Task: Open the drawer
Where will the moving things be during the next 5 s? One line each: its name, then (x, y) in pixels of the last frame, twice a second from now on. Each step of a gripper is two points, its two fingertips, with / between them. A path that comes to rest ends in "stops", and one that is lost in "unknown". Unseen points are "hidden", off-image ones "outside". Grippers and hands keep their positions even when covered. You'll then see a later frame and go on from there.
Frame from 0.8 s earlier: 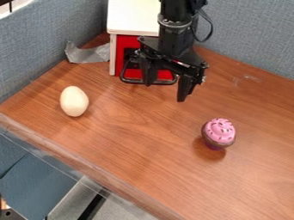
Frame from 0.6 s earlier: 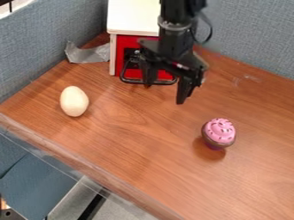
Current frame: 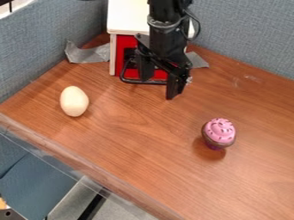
red drawer with black handle: (147, 39) (147, 39) (147, 39) (147, 39) (147, 39) (147, 39) (147, 41) (149, 45) (150, 50) (150, 55) (151, 60)
black robot gripper: (145, 80)/(170, 98) (151, 70)/(166, 87) (153, 70)/(160, 90) (155, 75)/(157, 98) (155, 79)/(156, 97) (153, 83)/(153, 94) (153, 87)/(153, 94) (156, 91)/(156, 99) (159, 97)/(159, 104) (159, 103)/(159, 111) (158, 110)/(158, 117)

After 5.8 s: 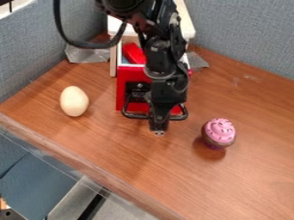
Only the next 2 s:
red drawer with black handle: (151, 69) (152, 72) (153, 74) stops
black robot gripper: (157, 120)/(157, 128) (159, 124)/(159, 132) (161, 127)/(161, 135) stops

